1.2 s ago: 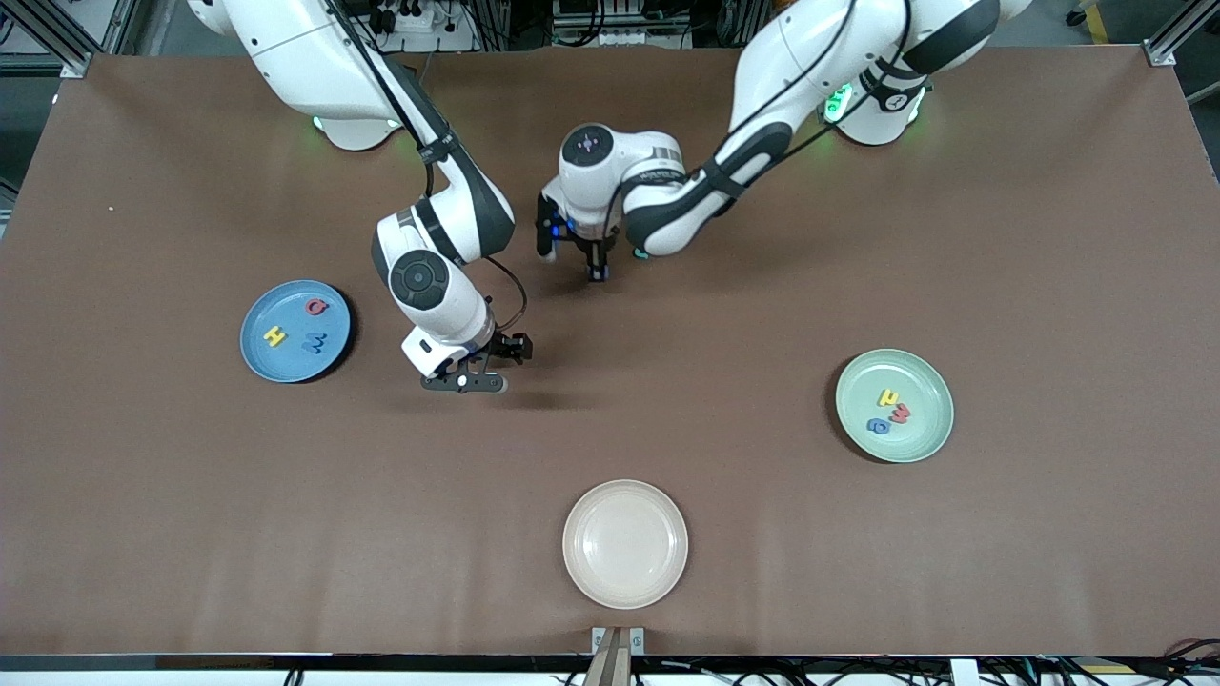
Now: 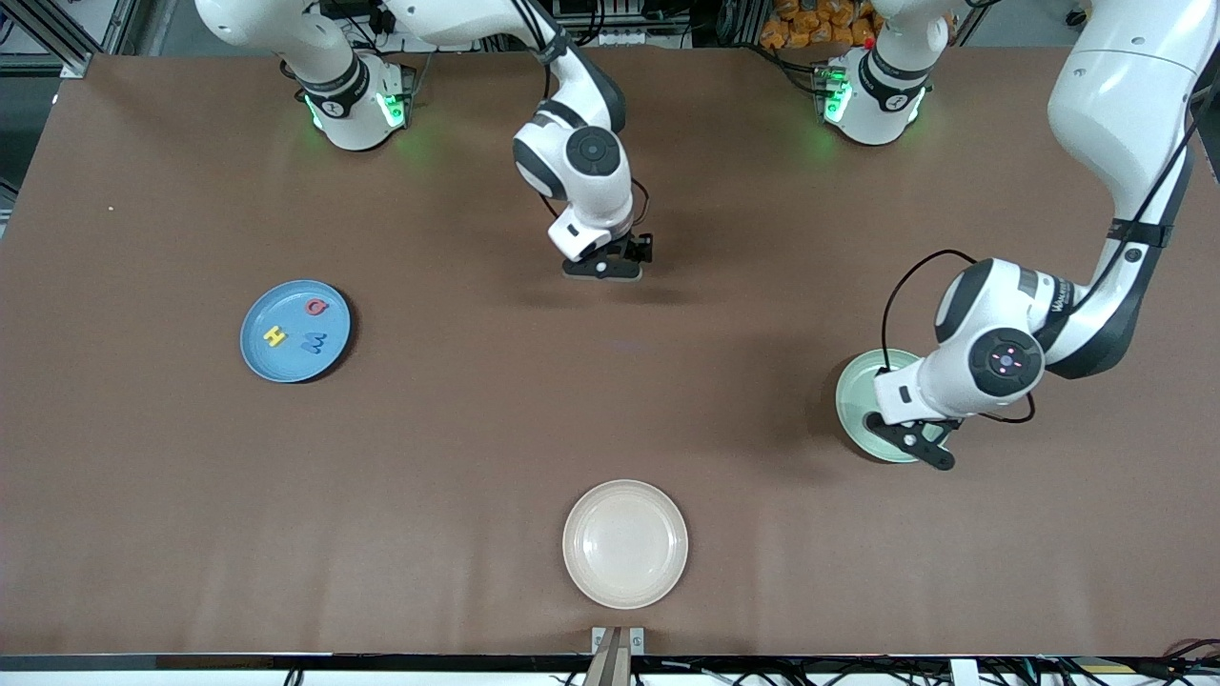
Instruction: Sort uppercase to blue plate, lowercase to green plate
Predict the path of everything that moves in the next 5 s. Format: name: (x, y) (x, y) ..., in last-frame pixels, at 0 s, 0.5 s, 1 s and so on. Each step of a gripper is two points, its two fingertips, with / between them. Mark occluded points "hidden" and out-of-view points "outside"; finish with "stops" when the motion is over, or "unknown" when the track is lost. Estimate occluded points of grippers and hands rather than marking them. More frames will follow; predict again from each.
robot's left gripper: (891, 402)/(906, 410) (906, 410)/(939, 425) (925, 380)/(994, 404) (993, 315)/(1072, 328) (989, 266)/(1070, 269) (1015, 239)/(1098, 239) (1042, 232)/(1122, 231) (1043, 236)/(1123, 236) (1046, 236)/(1127, 236) (1037, 236)/(1119, 237) (1031, 235)/(1114, 237)
robot's right gripper: (593, 264)/(634, 266) (623, 250)/(660, 251) (626, 256)/(653, 256) (632, 257)/(649, 257) (634, 257)/(648, 257) (608, 288)/(622, 286) (525, 347)/(539, 344) (399, 388)/(414, 383) (325, 372)/(340, 366) (293, 342)/(307, 337) (285, 336)/(302, 330)

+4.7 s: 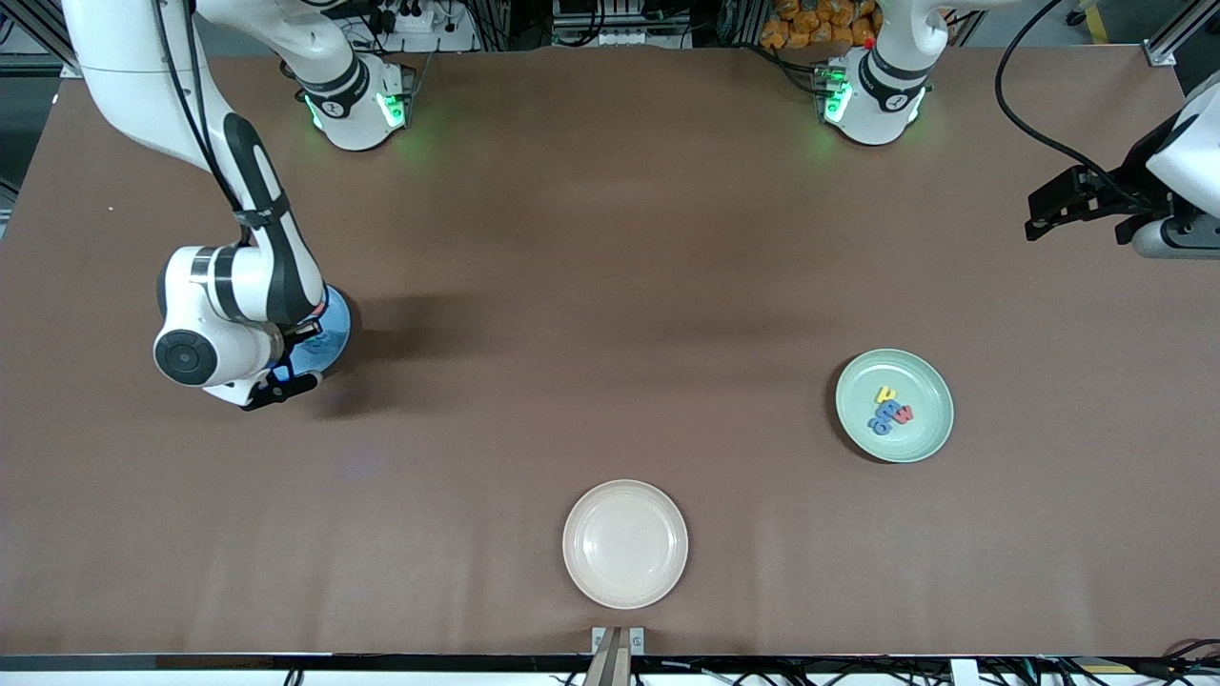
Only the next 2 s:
robot's right gripper: (293, 337)/(309, 331) (273, 340)/(299, 330) (216, 370)/(256, 358) (52, 350)/(131, 335) outside/(77, 268)

